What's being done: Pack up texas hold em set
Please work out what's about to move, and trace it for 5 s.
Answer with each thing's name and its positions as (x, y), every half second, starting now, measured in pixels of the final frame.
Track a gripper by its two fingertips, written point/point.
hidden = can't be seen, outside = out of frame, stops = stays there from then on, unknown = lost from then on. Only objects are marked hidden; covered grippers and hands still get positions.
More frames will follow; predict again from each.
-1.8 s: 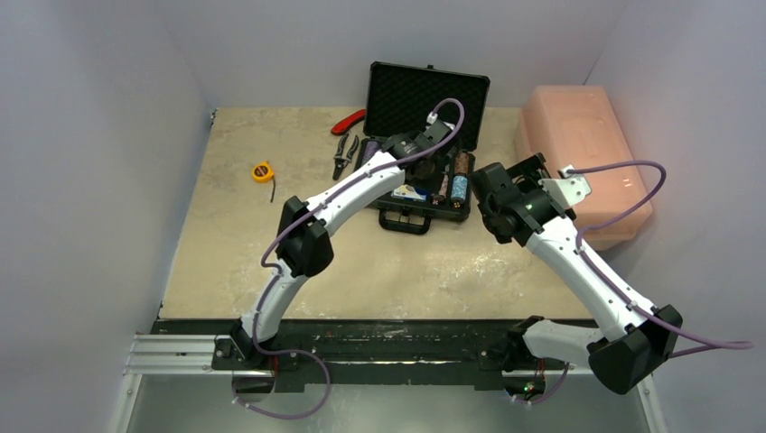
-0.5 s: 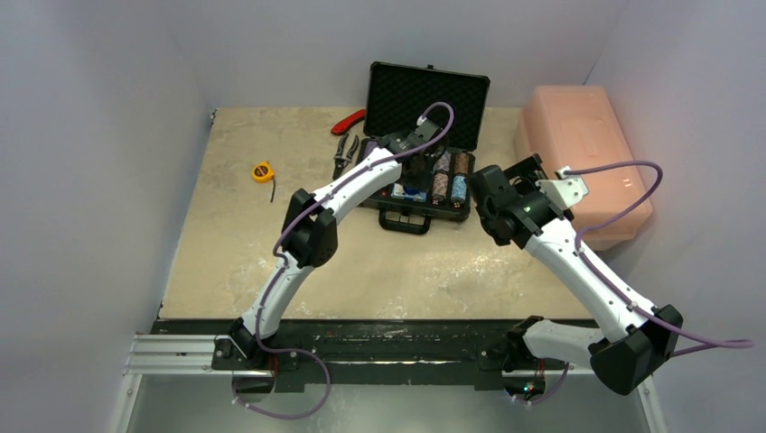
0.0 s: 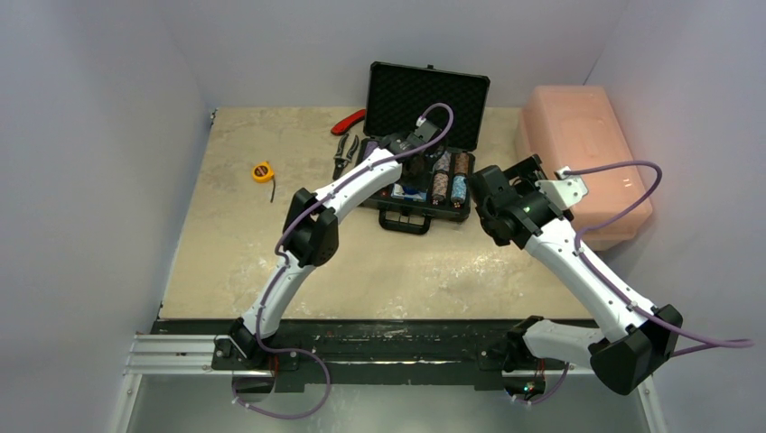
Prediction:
robot's left gripper: (405, 184)/(419, 189) (398, 181)/(426, 191) (378, 176)/(408, 186) (333, 188)/(367, 198) (271, 214)/(309, 222) (243, 232)/(283, 236) (246, 232)/(285, 237) stops
robot's right gripper: (526, 170)/(546, 205) (525, 170)/(545, 205) (526, 170)/(546, 205) (518, 168)/(542, 200) (470, 146)/(504, 164) (439, 138)/(477, 144) (454, 100)/(486, 107) (478, 85)/(495, 90) (486, 89)/(497, 92) (485, 90)/(493, 92) (484, 98)/(485, 98)

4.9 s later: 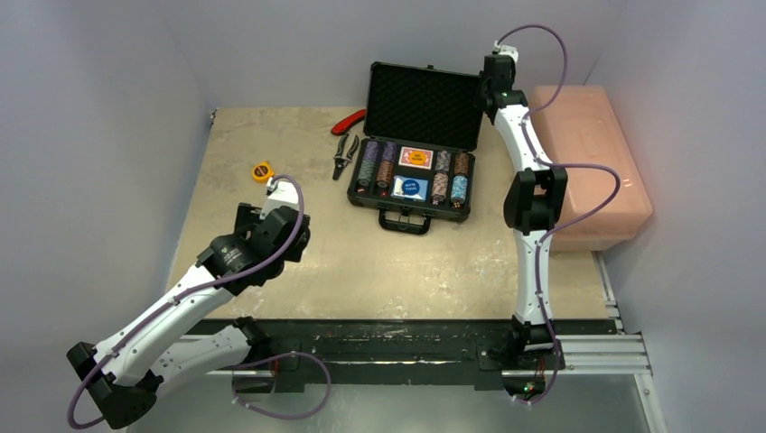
black poker case: (419, 145) (419, 145) (419, 145) (418, 147) (415, 156) (414, 166) (413, 173) stops
robot's left gripper: (251, 233)/(287, 240) (251, 233)/(287, 240) (252, 233)/(288, 239) (267, 231)/(302, 238) (275, 227)/(310, 235) (281, 220)/(317, 228) (285, 204)/(322, 212) (297, 190)/(333, 198) (308, 187)/(343, 196) stops
robot's right gripper: (484, 98)/(485, 98) (484, 98)/(484, 98) (484, 101)/(484, 101) (484, 110)/(484, 110) (481, 129)/(481, 129) (465, 150)/(465, 150) (463, 165)/(463, 165) (465, 176)/(465, 176) (467, 179)/(467, 179) (472, 184)/(472, 184) (483, 159)/(508, 169)

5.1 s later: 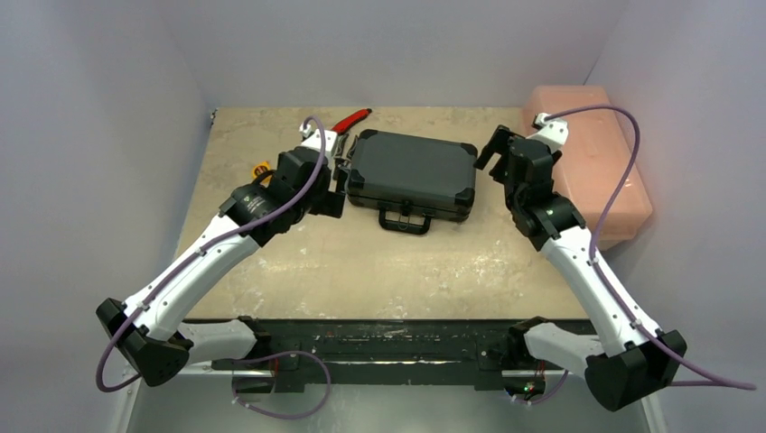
robot's left gripper: (303, 189)/(338, 197) (291, 200)/(326, 211) (292, 206)/(325, 217) (292, 206)/(326, 217) (293, 206)/(326, 217) (292, 206)/(325, 217) (292, 206)/(325, 216) (289, 206)/(322, 217) (289, 206)/(322, 217) (287, 205)/(322, 216) (281, 203)/(320, 214)
robot's right gripper: (485, 147)/(518, 161) (465, 134)/(498, 146) (461, 118)/(490, 128) (453, 131)/(478, 138) (452, 138)/(474, 144) (452, 145)/(474, 151) (448, 154)/(472, 158) (433, 146)/(454, 149) (440, 150)/(458, 153) (433, 160)/(450, 163) (431, 164)/(449, 167)

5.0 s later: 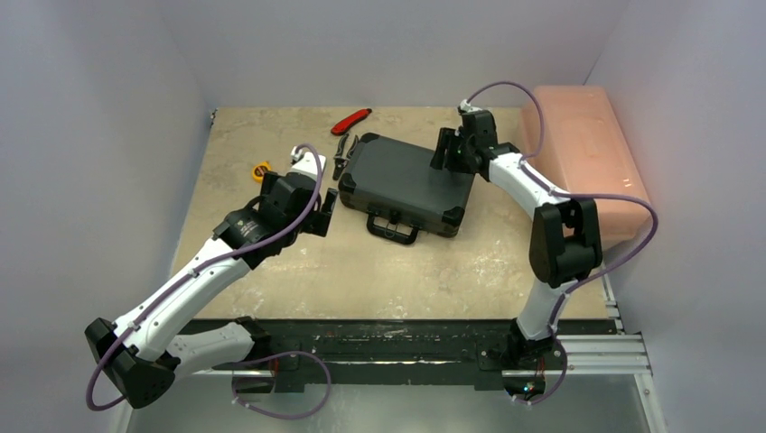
robot's left gripper: (281, 203)/(320, 214) (283, 204)/(321, 215) (284, 204)/(321, 215) (283, 205)/(320, 216) (282, 204)/(319, 215) (281, 204)/(319, 215) (323, 219)/(351, 221) (354, 226)/(366, 226) (368, 236)/(370, 236) (378, 242)/(378, 242) (380, 241)/(380, 241)
robot's right gripper: (431, 165)/(449, 167) (423, 184)/(440, 186) (430, 173)/(449, 177) (447, 149)/(457, 153) (455, 154)/(460, 155) (443, 171)/(450, 173) (445, 132)/(463, 137) (412, 179)/(419, 180) (412, 187)/(414, 187) stops

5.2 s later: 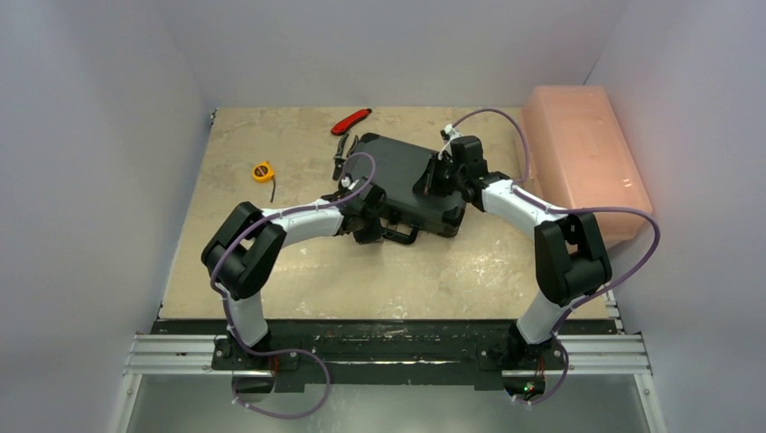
robot's left gripper: (382, 239)/(382, 239) (382, 239)/(382, 239) (384, 237)/(384, 237) (388, 232)/(388, 232) (394, 221)/(394, 221) (396, 217)/(396, 217) (396, 217)/(396, 217) (394, 223)/(394, 223) stops

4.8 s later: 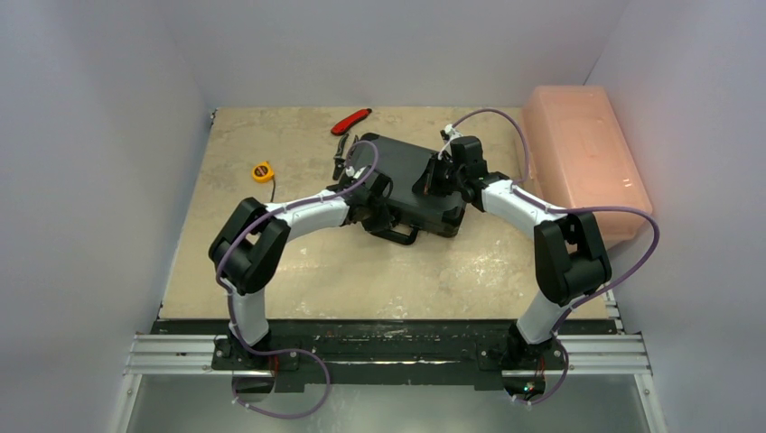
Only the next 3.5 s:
robot's left gripper: (391, 226)/(391, 226) (391, 226)/(391, 226) (392, 226)/(392, 226) (393, 226)/(393, 226) (375, 220)/(375, 220) (336, 220)/(356, 216) (264, 217)/(300, 215) (235, 221)/(278, 222)
robot's right gripper: (414, 189)/(414, 189) (414, 189)/(414, 189) (414, 189)/(414, 189) (413, 189)/(413, 189) (412, 189)/(421, 190) (410, 180)/(435, 180) (432, 165)/(461, 160) (461, 165)/(493, 163)

